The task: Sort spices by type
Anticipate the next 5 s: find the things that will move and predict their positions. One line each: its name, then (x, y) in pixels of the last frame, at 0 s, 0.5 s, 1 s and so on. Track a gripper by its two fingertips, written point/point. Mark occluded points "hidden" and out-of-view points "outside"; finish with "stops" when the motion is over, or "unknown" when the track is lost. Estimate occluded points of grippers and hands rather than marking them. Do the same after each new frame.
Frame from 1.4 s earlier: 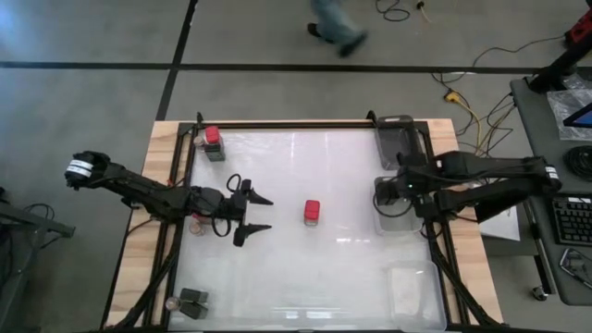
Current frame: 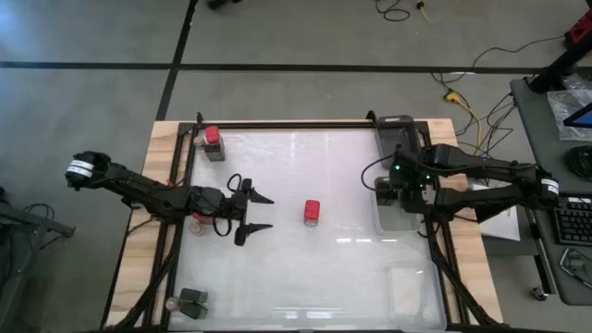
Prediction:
robot's left gripper: (274, 204)/(273, 225) (274, 203)/(273, 225) (274, 203)/(273, 225) (274, 203)/(273, 225) (274, 203)/(273, 225) (275, 203)/(273, 225) (277, 205)/(276, 225) (280, 225)/(277, 241) (243, 254)/(250, 272) (204, 285)/(218, 303) (188, 304)/(204, 322)
robot's right gripper: (403, 200)/(402, 185) (401, 199)/(400, 184) (399, 199)/(398, 183) (398, 199)/(397, 183) (399, 198)/(398, 182) (392, 197)/(391, 179) (377, 191)/(377, 171) (363, 203)/(362, 182) (341, 215)/(339, 193) (333, 246)/(327, 224) (341, 267)/(335, 243)

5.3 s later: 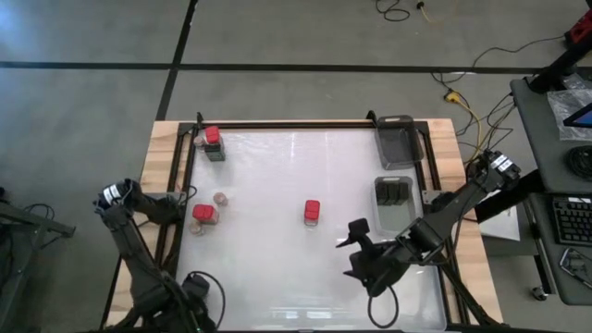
black-lidded spice jar: hidden hidden (194, 296) (194, 296) (194, 296) (194, 296) (194, 296) (195, 295) (214, 274) (241, 245) (255, 237)
robot's left gripper: (176, 309)/(194, 326) (174, 288)/(194, 301) (167, 291)/(190, 301) (173, 290)/(197, 296) (176, 288)/(200, 295) (178, 292)/(202, 298) (182, 293)/(204, 298) (182, 296)/(200, 301) (199, 276)/(216, 283) (235, 237)/(238, 254) (258, 218)/(260, 235)
robot's right gripper: (344, 272)/(337, 248) (348, 279)/(340, 252) (352, 280)/(344, 254) (354, 281)/(346, 255) (357, 282)/(349, 257) (362, 288)/(353, 262) (364, 287)/(355, 262) (364, 288)/(356, 263) (371, 286)/(362, 260) (360, 278)/(357, 251) (354, 269)/(353, 241)

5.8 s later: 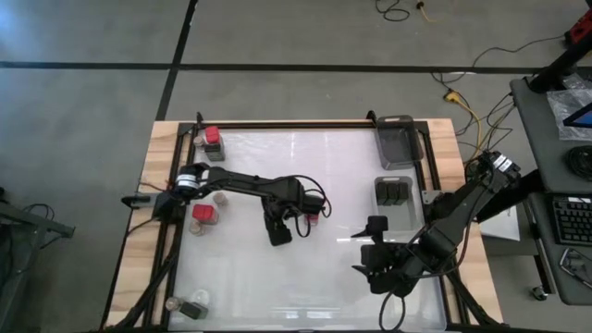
robot's left gripper: (267, 214)/(271, 230) (272, 213)/(275, 231) (267, 209)/(269, 231) (251, 206)/(254, 227) stops
robot's right gripper: (353, 265)/(352, 238) (351, 262)/(350, 235) (322, 262)/(322, 235) (288, 242)/(290, 216) (275, 241)/(274, 218) (264, 238)/(263, 214) (272, 233)/(270, 211) (272, 236)/(269, 214) (273, 235)/(267, 213) (276, 235)/(270, 214) (278, 234)/(272, 215)

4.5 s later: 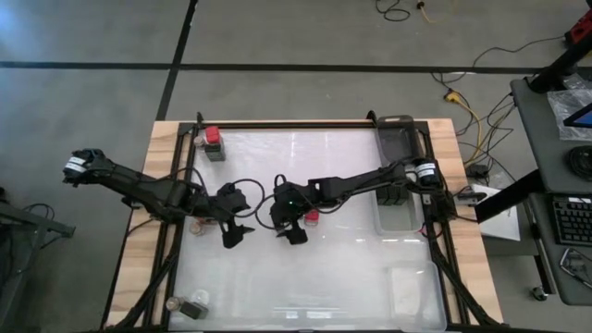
black-lidded spice jar: (277, 224) (278, 224) (280, 224) (291, 228) (317, 230) (343, 224) (370, 219) (385, 216) stops
robot's left gripper: (250, 209)/(254, 229) (250, 208)/(254, 229) (251, 208)/(254, 229) (252, 211)/(254, 232) (254, 211)/(256, 232) (268, 209)/(266, 233) (273, 208)/(270, 232) (282, 213)/(279, 238) (278, 232)/(270, 258) (275, 240)/(265, 265) (270, 239)/(263, 264)
robot's right gripper: (276, 235)/(270, 214) (278, 234)/(272, 215) (277, 232)/(272, 216) (280, 239)/(274, 223) (337, 241)/(331, 222) (383, 219)/(383, 202) (390, 218)/(389, 202) (385, 218)/(386, 203) (384, 223)/(384, 208) (383, 222)/(383, 206) (383, 223)/(384, 203)

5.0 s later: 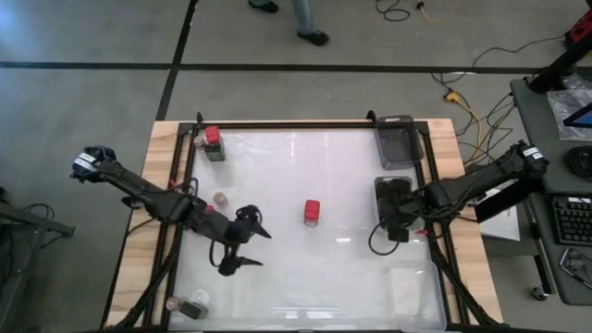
robot's left gripper: (270, 239)/(263, 264) (251, 231)/(250, 254) (230, 185)/(245, 201) (203, 146)/(224, 147) (201, 147)/(221, 147) (205, 148)/(224, 148) (206, 149)/(225, 149) (209, 151)/(223, 152) (231, 154)/(244, 160) (277, 173)/(281, 187) (283, 197)/(283, 213)
robot's right gripper: (383, 223)/(384, 203) (378, 215)/(381, 192) (363, 214)/(365, 191) (365, 234)/(363, 210) (369, 243)/(366, 218) (369, 243)/(366, 218) (370, 242)/(367, 217) (370, 242)/(368, 217) (370, 239)/(367, 215) (367, 238)/(365, 213) (354, 238)/(353, 213)

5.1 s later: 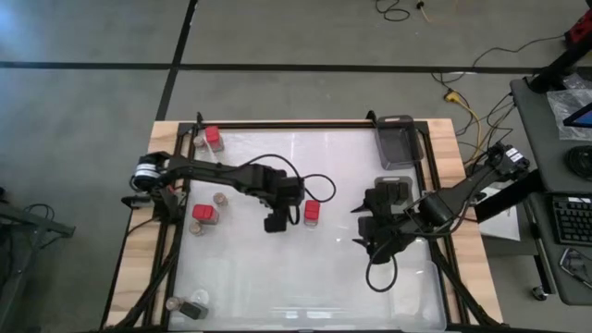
black-lidded spice jar: hidden hidden hidden (290, 210) (290, 210) (290, 210) (290, 210) (290, 210) (290, 210) (290, 214) (303, 215)
robot's left gripper: (284, 198)/(283, 215) (290, 201)/(289, 217) (293, 200)/(293, 219) (292, 195)/(292, 215) (280, 190)/(279, 212) (266, 195)/(265, 215) stops
robot's right gripper: (354, 239)/(352, 213) (353, 239)/(352, 214) (347, 240)/(347, 215) (322, 242)/(324, 217) (286, 233)/(286, 209) (281, 220)/(281, 198) (284, 221)/(284, 200) (287, 222)/(285, 202) (287, 221)/(285, 202) (287, 222)/(285, 206) (305, 221)/(303, 203)

